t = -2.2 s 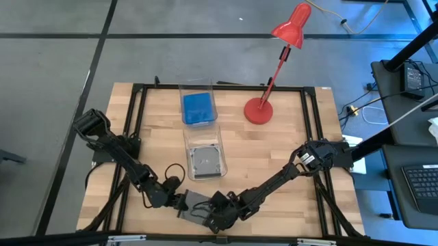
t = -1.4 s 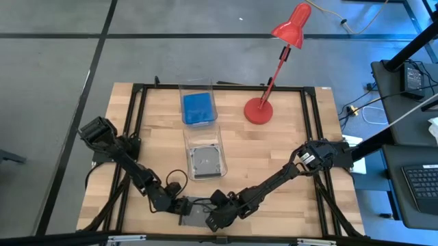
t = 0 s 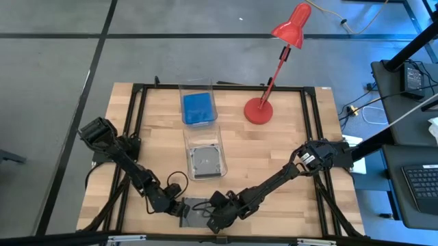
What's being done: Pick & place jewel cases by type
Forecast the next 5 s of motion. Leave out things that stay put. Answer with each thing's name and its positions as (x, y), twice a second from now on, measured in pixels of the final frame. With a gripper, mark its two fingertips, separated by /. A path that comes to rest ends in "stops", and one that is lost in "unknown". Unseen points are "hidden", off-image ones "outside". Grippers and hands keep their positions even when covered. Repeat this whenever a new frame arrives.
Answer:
black jewel case: (196, 213) (198, 213) (201, 210) (204, 207) (204, 205) stops
robot's left gripper: (184, 214)/(184, 214) (184, 217)/(184, 217) (192, 213)/(192, 213) (199, 205)/(199, 205) (202, 201)/(202, 202) (201, 200)/(201, 204) (203, 197)/(204, 202) (202, 199)/(203, 204) (193, 187)/(195, 192) (189, 188)/(191, 196) (183, 202)/(189, 209)

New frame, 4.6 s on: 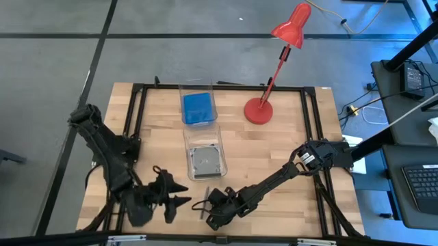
black jewel case: (205, 203) (205, 203) (205, 203) (205, 203) (205, 203) (205, 203) (205, 203) hidden (206, 189) (194, 176) (186, 162)
robot's left gripper: (189, 189)/(192, 198) (182, 204)/(189, 211) (193, 209)/(200, 215) (195, 211)/(202, 216) (198, 213)/(206, 219) (195, 210)/(203, 216) (199, 207)/(204, 210) (197, 208)/(199, 209) (193, 198)/(194, 199) (181, 190)/(182, 191) (169, 171)/(170, 173)
robot's right gripper: (210, 209)/(213, 205) (210, 210)/(213, 205) (210, 210)/(213, 205) (210, 210)/(213, 205) (210, 210)/(213, 205) (210, 210)/(213, 205) (210, 210)/(213, 205) (210, 209)/(213, 204) (225, 187)/(228, 182) (228, 185)/(232, 180) (229, 179)/(233, 175)

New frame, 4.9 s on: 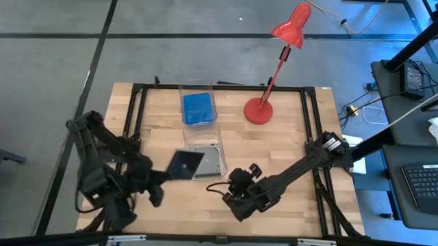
black jewel case: (185, 165) (191, 149) (194, 142) (195, 142) (196, 143) (196, 143) (197, 144) (197, 144) (197, 146) (198, 142) (201, 139)
robot's left gripper: (170, 175)/(171, 177) (182, 166)/(183, 167) (187, 157)/(188, 158) (187, 157)/(188, 158) (188, 159)/(189, 160) (188, 159)/(189, 160) (188, 159)/(189, 160) (188, 160)/(189, 160) (188, 161)/(188, 162) (189, 159)/(190, 159) (194, 156)/(194, 156)
robot's right gripper: (229, 181)/(233, 177) (230, 178)/(235, 174) (227, 177)/(232, 173) (213, 178)/(217, 173) (206, 183)/(210, 177) (203, 192)/(206, 183) (199, 195)/(205, 182) (220, 183)/(228, 179) (226, 168)/(227, 171) (212, 158)/(216, 159) (212, 153)/(220, 151)

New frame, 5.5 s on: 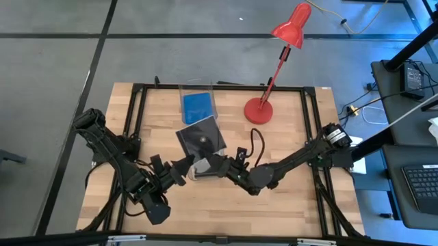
black jewel case: (201, 139) (201, 137) (202, 137) (203, 136) (203, 136) (203, 136) (203, 137) (199, 144) (206, 151) (209, 156) (206, 159)
robot's left gripper: (194, 156)/(194, 156) (195, 155)/(195, 155) (198, 154)/(198, 154) (197, 154)/(198, 154) (197, 154)/(198, 154) (197, 155)/(200, 156) (185, 166)/(188, 171) (178, 178)/(180, 185) (172, 188)/(173, 198) (173, 188)/(174, 197) (175, 185)/(177, 194)
robot's right gripper: (204, 151)/(206, 151) (206, 148)/(207, 148) (207, 146)/(208, 146) (208, 146)/(208, 146) (207, 146)/(207, 146) (206, 147)/(206, 147) (207, 146)/(207, 146) (195, 162)/(196, 162) (214, 153)/(214, 152) (214, 156)/(215, 156) (210, 160)/(211, 159)

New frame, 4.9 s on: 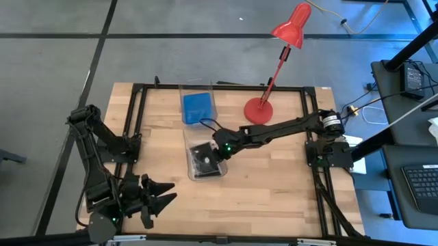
robot's left gripper: (175, 185)/(177, 194) (175, 185)/(177, 194) (175, 186)/(177, 195) (177, 189)/(179, 199) (189, 170)/(193, 180) (204, 169)/(203, 181) (187, 151)/(183, 163) (173, 139)/(169, 149) (165, 128)/(161, 137) (168, 130)/(165, 137) (171, 132)/(168, 139)
robot's right gripper: (210, 160)/(211, 159) (211, 161)/(214, 159) (214, 160)/(220, 156) (217, 154)/(222, 148) (243, 168)/(245, 157) (244, 194)/(243, 183) (265, 185)/(261, 174) (276, 167)/(272, 157) (277, 145)/(274, 137) (280, 141)/(277, 133) (278, 141)/(275, 133)

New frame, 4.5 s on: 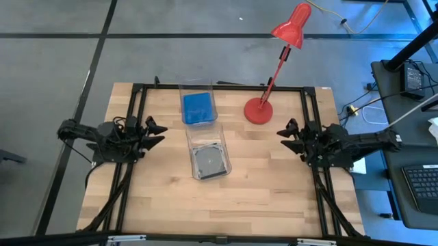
robot's right gripper: (280, 141)/(277, 133) (278, 141)/(275, 133) (276, 143)/(274, 135) (271, 145)/(271, 136) (271, 143)/(271, 134) (273, 137)/(274, 129) stops

